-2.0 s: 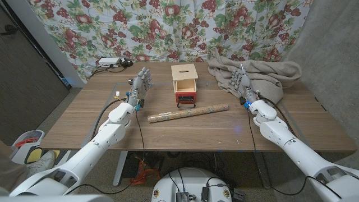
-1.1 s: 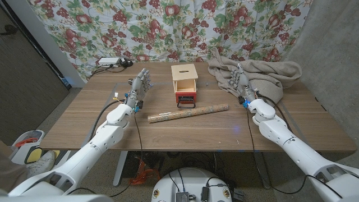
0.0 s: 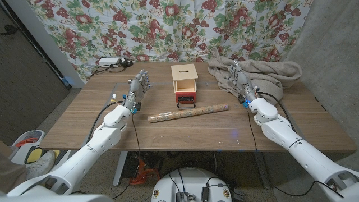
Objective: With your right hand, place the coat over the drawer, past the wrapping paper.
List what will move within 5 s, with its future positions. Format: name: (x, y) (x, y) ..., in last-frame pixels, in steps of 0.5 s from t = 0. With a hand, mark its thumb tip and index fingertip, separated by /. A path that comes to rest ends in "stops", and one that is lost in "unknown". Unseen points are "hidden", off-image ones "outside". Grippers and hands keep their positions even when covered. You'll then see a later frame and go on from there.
right robot hand: (234, 61)/(230, 67) (234, 58)/(230, 65) (232, 57)/(229, 64) (229, 57)/(230, 61) (226, 57)/(231, 57) (223, 57)/(233, 54) (220, 57)/(234, 49) (218, 58)/(231, 46) (217, 58)/(231, 43) (216, 59)/(232, 41) (216, 60)/(232, 39)

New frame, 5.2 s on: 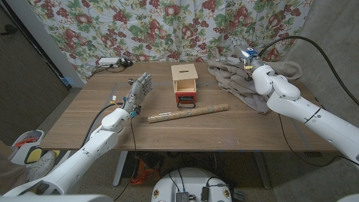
right robot hand: (215, 60)/(232, 38) (215, 62)/(232, 38) (215, 62)/(231, 38) (215, 63)/(231, 40) (215, 67)/(231, 44) (215, 68)/(231, 46) (215, 70)/(231, 49) (215, 72)/(231, 52) (215, 75)/(231, 55) (215, 77)/(231, 58) (216, 79)/(231, 61)

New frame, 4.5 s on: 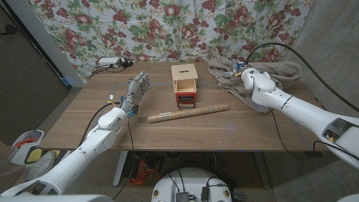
right robot hand: (215, 77)/(231, 58) (216, 79)/(231, 61) (217, 81)/(231, 64) (218, 83)/(232, 67) (218, 84)/(232, 69) (219, 86)/(232, 70) (222, 88)/(231, 73) (224, 89)/(231, 75) (226, 90)/(231, 76) stops

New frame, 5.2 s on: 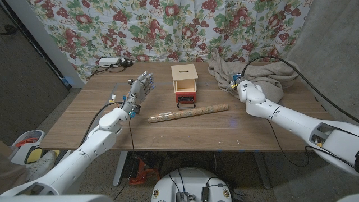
right robot hand: (227, 89)/(231, 78) (227, 89)/(231, 79) (227, 88)/(229, 79) (226, 87)/(229, 79) (226, 87)/(229, 79) (226, 86)/(229, 79) (228, 85)/(231, 78) (231, 81)/(233, 75) (232, 77)/(235, 71) (233, 73)/(236, 68) (236, 65)/(239, 60)

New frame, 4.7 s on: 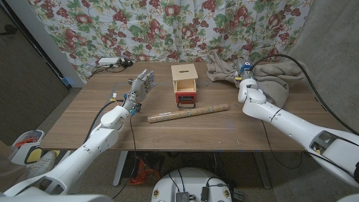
beige coat: (257, 77) (257, 72) (257, 67) (255, 62) (247, 58) (238, 51) (229, 48) (222, 45) (216, 41) (211, 42) (206, 46)
right robot hand: (234, 70)/(237, 65) (237, 61)/(240, 55) (240, 52)/(243, 46) (240, 44)/(242, 37) (239, 37)/(240, 28) (237, 31)/(237, 21) (229, 28)/(230, 17) (221, 24)/(222, 12) (214, 17)/(213, 6) (206, 16)/(203, 5) (199, 18)/(194, 8)

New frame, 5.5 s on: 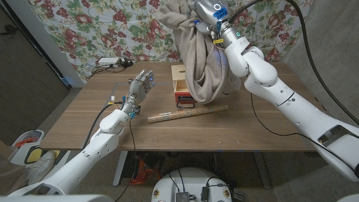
beige coat: (206, 50) (202, 56) (198, 61) (196, 66) (194, 68) (191, 72) (189, 75) (188, 76) (187, 78) stops
left robot hand: (144, 70)/(152, 71) (142, 70)/(150, 71) (140, 71)/(149, 71) (138, 70)/(146, 70) (135, 71)/(142, 70) (129, 72)/(137, 71) (126, 72)/(134, 70) (122, 71)/(130, 69) (119, 70)/(127, 67) (120, 68)/(128, 66) (121, 67)/(129, 65)
right robot hand: (195, 22)/(188, 11) (188, 30)/(181, 20) (182, 37)/(176, 27) (179, 42)/(173, 33) (177, 45)/(171, 36) (174, 50)/(167, 42) (172, 55)/(165, 47) (170, 59)/(164, 51) (170, 64)/(164, 56) (171, 66)/(165, 59) (171, 68)/(165, 60)

